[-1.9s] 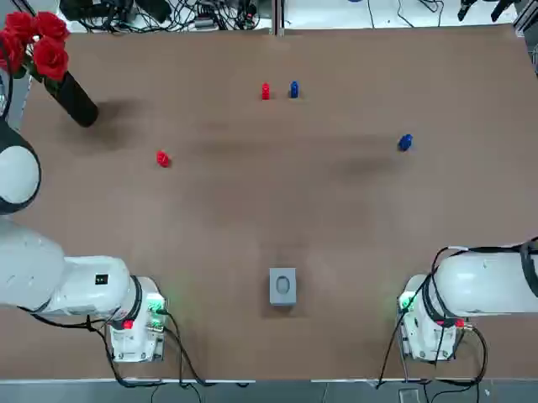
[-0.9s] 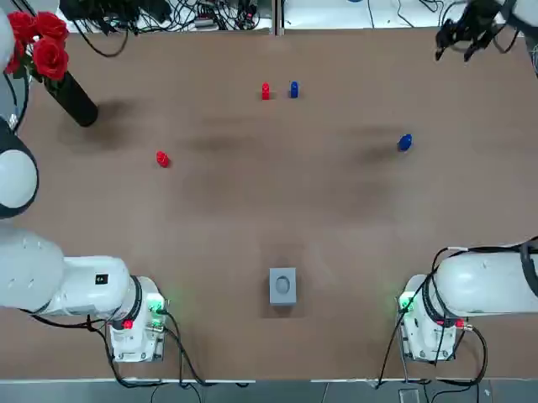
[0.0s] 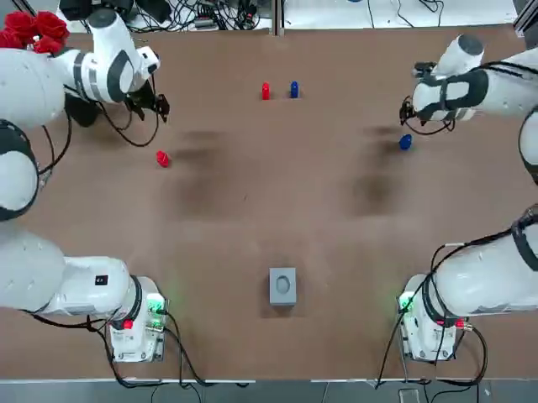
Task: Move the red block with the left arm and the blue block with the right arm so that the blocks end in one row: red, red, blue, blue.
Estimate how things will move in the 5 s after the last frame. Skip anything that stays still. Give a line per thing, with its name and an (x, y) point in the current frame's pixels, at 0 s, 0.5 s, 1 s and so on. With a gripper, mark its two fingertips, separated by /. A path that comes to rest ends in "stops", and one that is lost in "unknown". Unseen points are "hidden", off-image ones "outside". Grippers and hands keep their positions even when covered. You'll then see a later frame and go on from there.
red block: (162, 159) (162, 159) (162, 159) (165, 155) (170, 148) (179, 137) (195, 121) (210, 110) (221, 102) (232, 95) (242, 91)
blue block: (405, 142) (405, 142) (405, 142) (405, 142) (405, 142) (405, 142) (404, 139) (398, 133) (385, 124) (373, 116) (366, 110)
left gripper: (142, 118)/(165, 122) (148, 144)/(167, 148) (152, 154)/(166, 155) (157, 154)/(168, 153) (164, 147)/(173, 145) (174, 136)/(181, 133) (190, 120)/(197, 117) (205, 108)/(212, 105) (216, 100)/(224, 97) (228, 93)/(235, 89) (237, 89)/(245, 84)
right gripper: (402, 124)/(422, 124) (398, 133)/(414, 134) (400, 137)/(412, 138) (401, 139)/(411, 140) (402, 139)/(410, 140) (402, 139)/(410, 140) (401, 136)/(409, 137) (395, 129)/(403, 131) (381, 119)/(390, 121) (370, 111)/(378, 113) (363, 105)/(371, 107)

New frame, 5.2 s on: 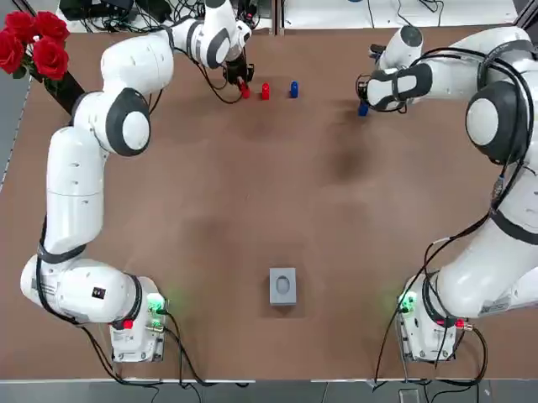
blue block: (363, 108) (349, 104) (340, 102) (332, 100) (324, 97) (321, 96) stops
right gripper: (360, 102)/(368, 105) (346, 98)/(354, 101) (337, 96)/(345, 98) (328, 93)/(336, 96) (321, 90)/(329, 92) (317, 89)/(327, 91) (313, 88)/(325, 91) (323, 68)/(340, 71) (371, 41)/(396, 44) (422, 33)/(452, 35) (462, 37)/(494, 36)

